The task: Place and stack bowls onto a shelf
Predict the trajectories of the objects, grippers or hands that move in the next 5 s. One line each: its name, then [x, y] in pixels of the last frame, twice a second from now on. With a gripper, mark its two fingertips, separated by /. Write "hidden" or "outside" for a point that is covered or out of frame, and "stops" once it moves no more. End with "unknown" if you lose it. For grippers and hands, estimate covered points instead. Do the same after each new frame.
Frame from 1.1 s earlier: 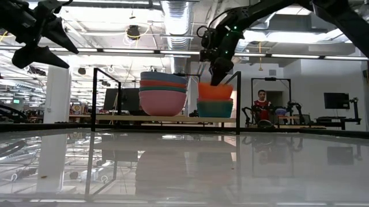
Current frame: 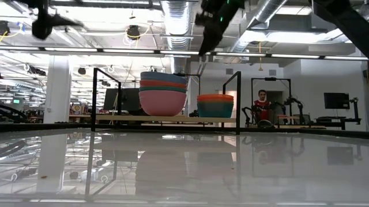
left gripper: [72, 1]/[83, 25] outside outside outside outside [58, 0]/[69, 10] [78, 25]/[88, 46] [85, 33]/[96, 54] [84, 36]/[95, 56] outside outside
right gripper: [199, 55]/[203, 58] outside outside outside [276, 5]/[276, 8] [287, 13]/[287, 24] [285, 38]/[284, 47] [281, 60]/[284, 67] stops

